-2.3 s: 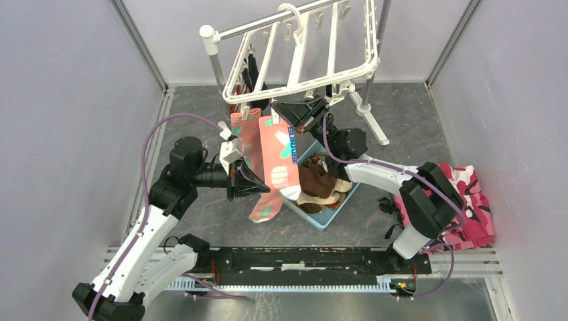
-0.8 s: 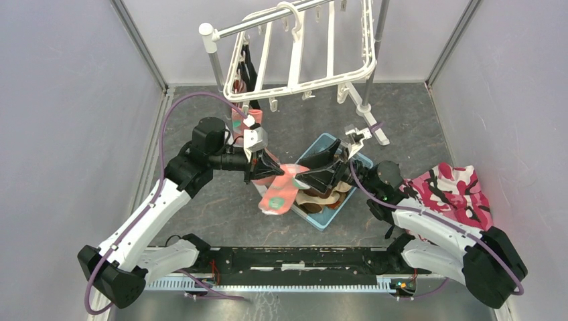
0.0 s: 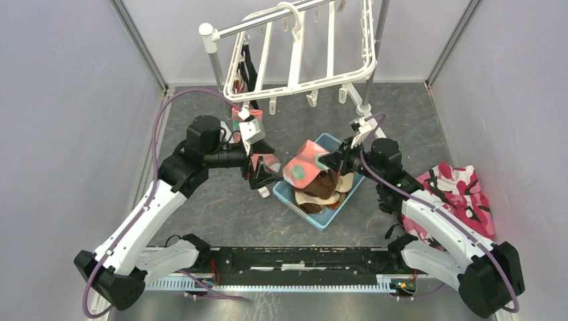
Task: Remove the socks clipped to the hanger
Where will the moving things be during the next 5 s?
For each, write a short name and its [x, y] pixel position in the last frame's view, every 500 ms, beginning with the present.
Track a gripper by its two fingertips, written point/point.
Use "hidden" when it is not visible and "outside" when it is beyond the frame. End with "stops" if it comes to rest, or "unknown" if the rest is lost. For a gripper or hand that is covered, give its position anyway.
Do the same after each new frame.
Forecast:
pink patterned sock: [307, 164] [316, 164] [325, 165] [324, 166] [324, 166] [327, 165] [330, 164] stops
pink patterned sock: [254, 145] [255, 145] [256, 145] [255, 145] [254, 145] [254, 146] [257, 150] [260, 153] [271, 156] [296, 150] [272, 172]
taupe sock with striped cuff: [241, 105] [241, 105] [241, 105] [241, 105] [241, 105] [241, 105] [240, 106] [240, 106] [244, 113] [250, 124] [251, 125]
black sock: [247, 78] [247, 78] [247, 78] [247, 78] [247, 78] [247, 78] [247, 79] [248, 80] [248, 85] [244, 90] [242, 94]
black sock: [252, 74] [252, 75] [253, 75] [254, 76] [254, 76] [253, 76] [253, 77] [253, 78] [251, 80] [240, 83] [237, 87]
left gripper: [275, 150]/[282, 179] [267, 141]/[279, 168] [258, 131]/[275, 157] [249, 128]/[267, 150] [233, 124]/[253, 139] [225, 118]/[245, 131] [225, 124]/[245, 138] [225, 130]/[245, 145] [234, 132]/[250, 143] [243, 132]/[251, 140] [252, 135]/[263, 147]
right gripper: [318, 160]/[319, 157] [332, 162]/[333, 157] [348, 163]/[348, 156] [334, 167]/[328, 155] [309, 165]/[317, 157] [285, 154]/[299, 141] [279, 159]/[287, 151] [272, 164]/[276, 161] [282, 168]/[283, 165] [305, 158]/[306, 154] [278, 181]/[280, 177]

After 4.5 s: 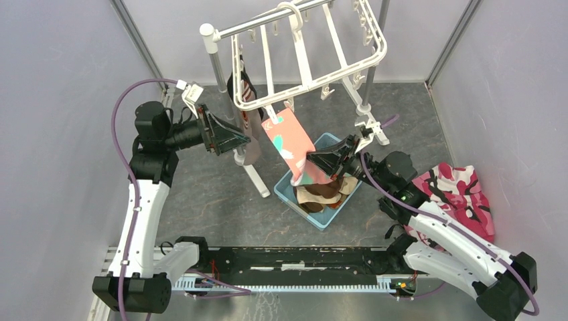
pink patterned sock: [297, 150] [270, 174] [269, 174] [267, 172] [269, 174] [292, 171] [320, 167] [322, 174] [320, 176] [317, 197] [318, 197]
black sock: [244, 90] [242, 94] [243, 92] [242, 91] [235, 81] [236, 83] stops
black sock: [239, 83] [237, 88] [238, 86] [236, 86] [230, 74] [232, 76] stops
left gripper: [243, 132]/[251, 140] [253, 136]/[264, 147] [268, 125]/[275, 131] [267, 113]/[273, 118] stops
right gripper: [306, 157]/[308, 153] [276, 182]/[278, 179] [274, 183]/[276, 179] [273, 181]/[275, 177] [274, 183]/[276, 179] [297, 170]/[299, 166] [325, 157]/[326, 153] [330, 175]/[328, 167] [331, 174]/[327, 160] [317, 184]/[321, 176] [315, 185]/[318, 178]

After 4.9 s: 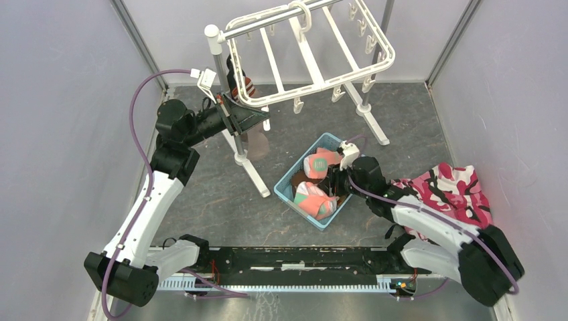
taupe sock with striped cuff: [254, 122] [254, 122] [254, 122] [257, 123] [277, 127] [296, 129] [315, 129] [326, 130] [295, 153] [281, 170] [281, 168]
taupe sock with striped cuff: hidden hidden hidden hidden [248, 114] [252, 120] [255, 132] [269, 132] [261, 129] [258, 129] [266, 129]
black sock: [238, 86] [238, 84] [237, 83] [237, 82] [240, 83] [242, 90] [240, 100] [252, 112] [247, 109] [244, 101] [253, 117]
black sock: [233, 78] [233, 76] [232, 74] [232, 73] [233, 76] [234, 84] [230, 89] [235, 100] [228, 97] [233, 91] [233, 103]
left gripper: [268, 112]/[270, 115] [269, 113]/[271, 116] [270, 114]/[272, 117] [269, 119]/[272, 124] [258, 146]/[267, 158] [248, 139]/[259, 154] [244, 118]/[250, 125] [242, 108]/[249, 115] [244, 129]/[256, 141] [253, 148]/[262, 160] [266, 157]/[273, 168]
right gripper: [318, 187]/[321, 180] [295, 172]/[296, 164] [272, 157]/[270, 148] [260, 146]/[257, 137] [283, 139]/[284, 134] [307, 132]/[310, 130] [327, 130]/[329, 128] [341, 132]/[343, 129] [305, 162]/[307, 159] [286, 191]/[288, 188] [283, 191]/[284, 188]

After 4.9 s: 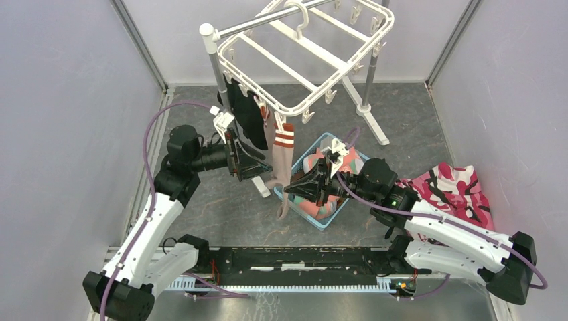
taupe sock with striped cuff: [281, 168] [279, 172] [279, 169] [280, 155] [282, 160] [284, 166] [282, 178] [279, 189] [286, 185] [291, 182] [312, 183]
taupe sock with striped cuff: [267, 129] [260, 128] [264, 130] [261, 129] [263, 129] [263, 129] [263, 129] [264, 129] [253, 124] [243, 120] [252, 118]
black sock: [253, 118] [250, 113] [249, 113] [248, 108] [248, 112] [247, 112] [246, 112] [246, 112] [240, 102] [234, 94] [240, 94]
black sock: [233, 104] [228, 101] [230, 101] [231, 98] [230, 101] [229, 101] [228, 101] [226, 100] [227, 91] [228, 83] [230, 83]
left gripper: [265, 157]/[272, 168] [270, 154]/[279, 164] [276, 156]/[278, 160] [277, 159]/[278, 162] [278, 161]/[279, 164] [279, 161]/[280, 165] [279, 164]/[280, 167] [281, 168]/[282, 172] [285, 164]/[286, 168] [286, 157]/[289, 166] [278, 160]/[285, 178]
right gripper: [283, 191]/[285, 187] [280, 196]/[281, 193] [279, 194]/[280, 191] [280, 166]/[295, 143] [276, 145]/[288, 126] [274, 128]/[282, 117] [275, 120]/[280, 115] [276, 120]/[280, 115] [283, 149]/[286, 145] [291, 174]/[293, 170] [321, 173]/[325, 166]

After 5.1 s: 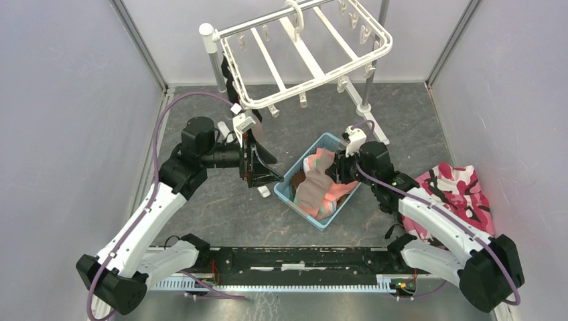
taupe sock with striped cuff: [253, 118] [247, 112] [244, 109] [244, 103] [251, 103] [268, 121] [284, 138] [288, 147] [310, 141] [333, 131] [326, 132]
black sock: [241, 94] [241, 92] [242, 82] [247, 77] [250, 83] [246, 98] [254, 124] [260, 119] [266, 122] [283, 125] [281, 130]
black sock: [231, 83] [232, 82] [237, 75] [242, 71] [245, 76] [239, 88] [225, 109] [237, 112] [251, 119] [259, 128] [256, 133]
left gripper: [277, 160]/[284, 180] [264, 146]/[274, 166] [246, 136]/[257, 153] [239, 133]/[250, 150] [237, 134]/[248, 151] [233, 134]/[246, 152] [231, 130]/[242, 143] [249, 124]/[260, 135] [251, 113]/[259, 121] [246, 101]/[252, 108] [251, 117]/[258, 128]
right gripper: [326, 173]/[330, 165] [329, 167]/[322, 148] [264, 130]/[277, 114] [242, 108]/[256, 96] [256, 109]/[259, 103] [271, 124]/[274, 120] [288, 142]/[291, 138] [290, 149]/[292, 146] [316, 138]/[318, 134] [344, 123]/[347, 120] [331, 127]/[333, 124]

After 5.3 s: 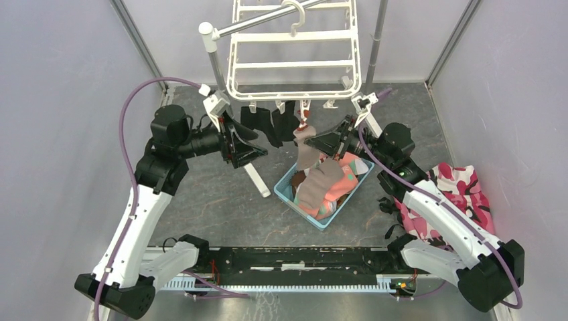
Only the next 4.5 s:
taupe sock with striped cuff: [306, 142] [301, 148] [299, 154] [291, 157] [285, 159] [285, 159] [286, 163] [286, 163] [284, 156] [283, 154]
black sock: [286, 121] [273, 128] [278, 127] [277, 128] [276, 129] [277, 129] [272, 130] [278, 130] [270, 128] [276, 126]
black sock: [260, 125] [255, 126] [261, 124] [258, 126] [256, 128] [253, 127] [246, 128] [248, 128] [242, 125] [247, 123]
left gripper: [258, 135]/[267, 153] [274, 142]/[282, 159] [286, 140]/[293, 155] [292, 130]/[299, 140] [297, 121]/[304, 128] [292, 123]/[301, 138] [282, 149]/[292, 176] [280, 159]/[288, 182] [284, 160]/[287, 165] [283, 157]/[286, 162]
right gripper: [304, 142]/[306, 138] [299, 151]/[300, 148] [297, 156]/[299, 152] [290, 157]/[292, 153] [284, 156]/[286, 153] [284, 157]/[286, 154] [285, 162]/[287, 159] [285, 166]/[287, 162] [289, 162]/[296, 152] [288, 139]/[307, 134]

